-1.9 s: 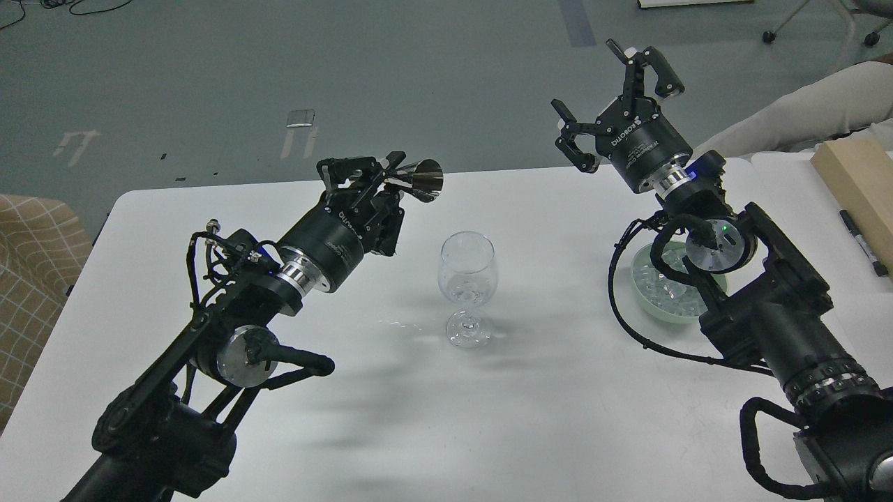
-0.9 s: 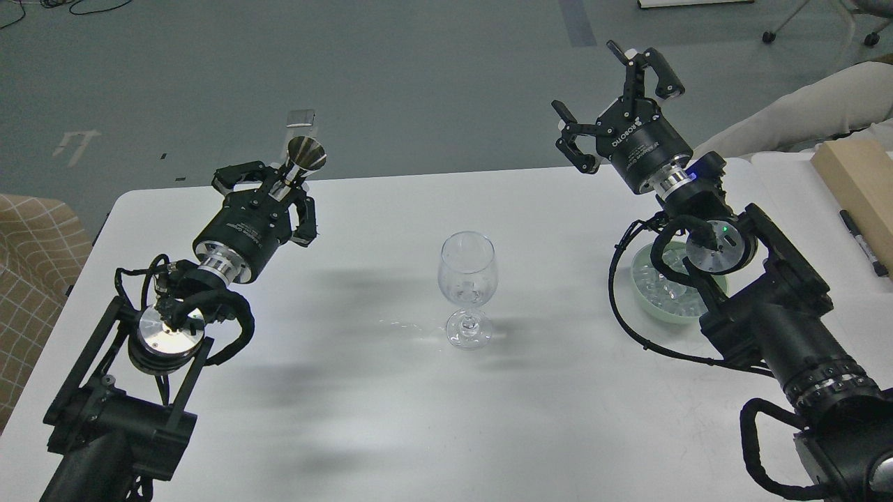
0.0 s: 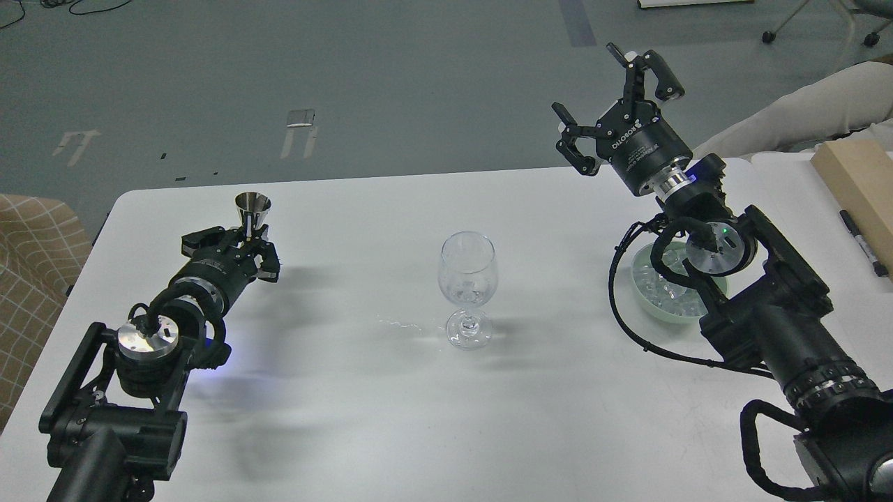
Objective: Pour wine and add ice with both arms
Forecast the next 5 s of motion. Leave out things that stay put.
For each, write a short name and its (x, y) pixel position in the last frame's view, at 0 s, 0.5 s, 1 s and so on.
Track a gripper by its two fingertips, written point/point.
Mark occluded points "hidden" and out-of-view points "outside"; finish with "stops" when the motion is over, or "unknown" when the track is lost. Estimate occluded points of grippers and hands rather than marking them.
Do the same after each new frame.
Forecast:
steel jigger: (251, 224) (219, 216) (220, 233) (223, 238) (228, 242) (236, 247) stops
robot's left gripper: (254, 222)/(264, 226) (217, 216)/(233, 218) (212, 221)/(233, 223) (214, 227)/(236, 229) (214, 229)/(241, 231) (206, 231)/(249, 234) (196, 229)/(252, 235) (181, 199)/(241, 208) (143, 136)/(214, 154) outside/(172, 50) (111, 10)/(185, 67)

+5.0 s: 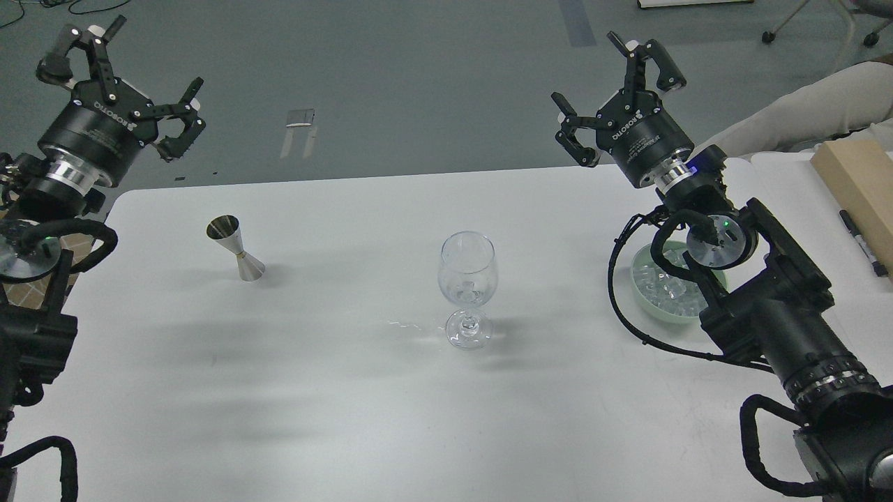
robot's left gripper: (115, 14)/(188, 70) (202, 78)/(258, 125) (231, 76)/(282, 129) (228, 70)/(280, 122) (224, 68)/(277, 120) (218, 67)/(272, 118) (211, 62)/(267, 113) (206, 58)/(263, 109) (205, 54)/(262, 106) (207, 49)/(265, 101) (207, 45)/(265, 97)
robot's right gripper: (608, 39)/(557, 94) (609, 38)/(558, 92) (607, 24)/(555, 80) (602, 9)/(550, 67) (600, 7)/(547, 66) (562, 14)/(524, 80) (611, 1)/(589, 71) (604, 27)/(607, 89) (628, 70)/(650, 119) (647, 104)/(678, 143) (651, 105)/(691, 134)

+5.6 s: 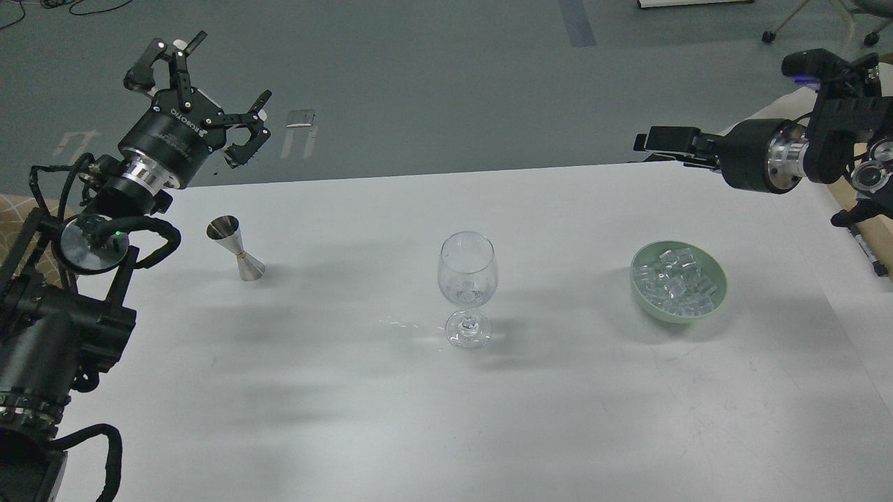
clear ice cube: (666, 290) (666, 290) (666, 290) (666, 290) (665, 290) (664, 291) (663, 291) (661, 291) (661, 290) (665, 272) (647, 227)
robot's left gripper: (203, 36)/(264, 89) (204, 35)/(265, 89) (204, 35)/(265, 88) (203, 33)/(264, 86) (199, 33)/(261, 85) (191, 30)/(254, 83) (186, 29)/(250, 81) stops
robot's right gripper: (640, 142)/(685, 159) (637, 195)/(686, 197) (660, 245)/(705, 241) (673, 264)/(713, 257) (663, 277)/(696, 271) (663, 283)/(695, 277) (654, 288)/(681, 283) (657, 293)/(677, 290) (661, 292)/(661, 292) (668, 270)/(668, 270) (657, 223)/(657, 223)

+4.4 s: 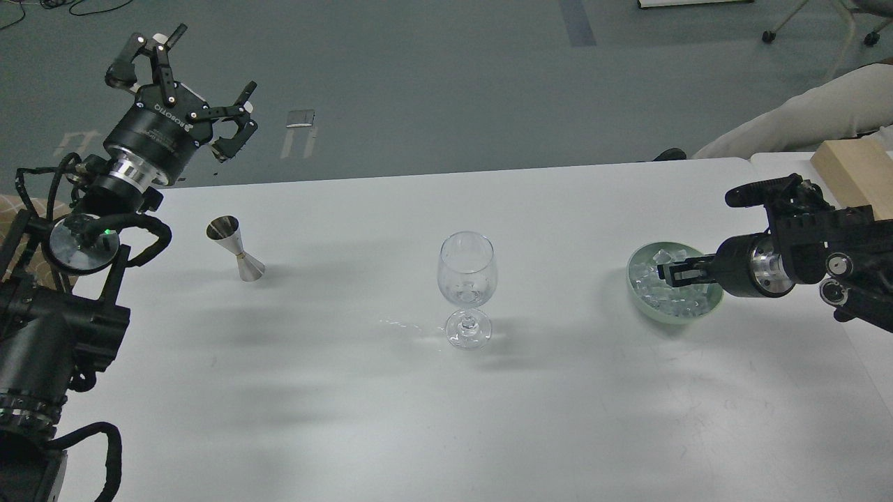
clear ice cube: (666, 278) (652, 230) (610, 206) (568, 182) (527, 187) (496, 205) (470, 216) (464, 229) (470, 238) (472, 238) (465, 284)
robot's left gripper: (183, 29)/(248, 81) (183, 28)/(248, 80) (182, 27)/(248, 79) (180, 22)/(245, 75) (177, 20)/(243, 73) (172, 20)/(238, 73) stops
robot's right gripper: (667, 274)/(667, 274) (659, 229)/(659, 229) (622, 190)/(622, 190) (578, 172)/(578, 172) (528, 179)/(528, 179) (497, 199)/(497, 199) (465, 211)/(465, 211) (462, 227)/(462, 227) (467, 233)/(467, 233) (463, 239)/(476, 226) (459, 243)/(482, 221)

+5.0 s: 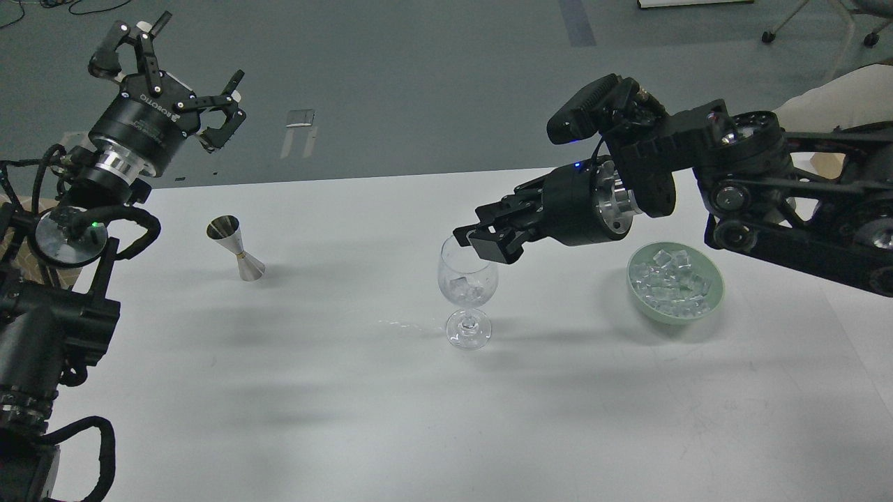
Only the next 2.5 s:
robot's left gripper: (168, 17)/(235, 70) (168, 17)/(235, 70) (174, 20)/(240, 73) (175, 8)/(242, 62) (207, 22)/(270, 73) (230, 49)/(289, 96)
robot's right gripper: (459, 244)/(482, 221) (442, 198)/(487, 162) (494, 33)/(531, 58) outside outside outside/(567, 1)

